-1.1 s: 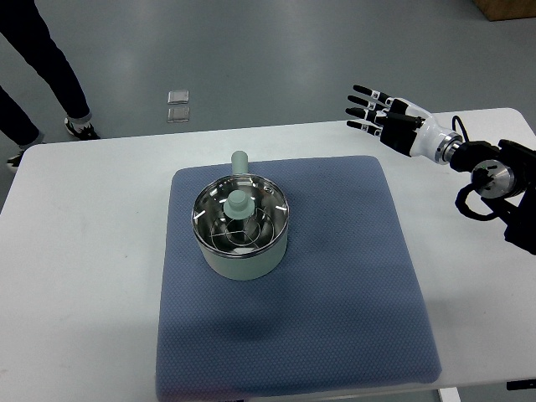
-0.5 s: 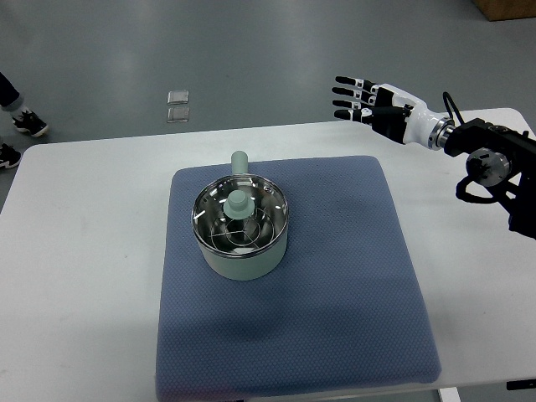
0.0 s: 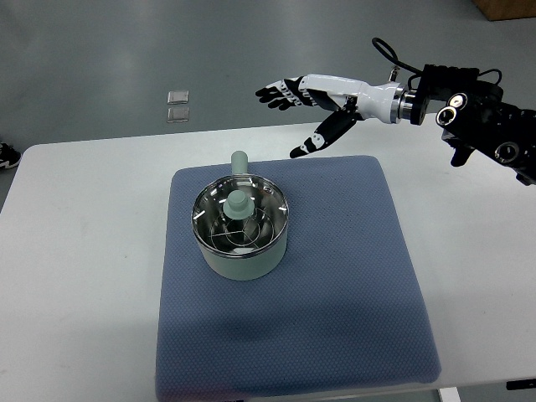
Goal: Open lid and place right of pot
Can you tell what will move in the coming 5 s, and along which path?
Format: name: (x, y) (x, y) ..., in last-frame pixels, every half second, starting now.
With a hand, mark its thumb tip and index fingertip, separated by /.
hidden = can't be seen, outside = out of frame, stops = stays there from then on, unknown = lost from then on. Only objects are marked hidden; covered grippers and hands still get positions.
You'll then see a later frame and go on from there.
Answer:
glass lid with green knob: (240, 214) (240, 214) (240, 214) (240, 214) (240, 214) (240, 214) (240, 213) (248, 206) (291, 173) (325, 179) (336, 206)
black and white robot hand: (291, 155)/(259, 97) (277, 180)/(227, 139) (262, 204)/(195, 181) (258, 205)/(203, 188) (253, 206)/(212, 196) (249, 207)/(220, 203) (247, 204)/(221, 202) (254, 194)/(231, 194) (298, 161)/(277, 160) (332, 168)/(314, 165) (342, 194)/(321, 182)

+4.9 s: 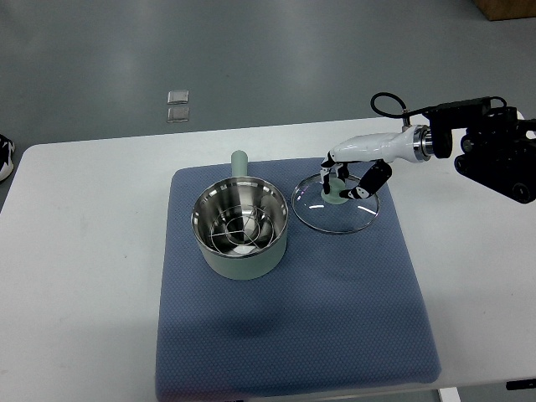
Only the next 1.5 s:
glass lid with green knob: (336, 203) (334, 215) stops
black and white robot hand: (342, 194)/(326, 192) (342, 193)/(299, 141) (331, 133)/(337, 101) (352, 137)/(337, 96)

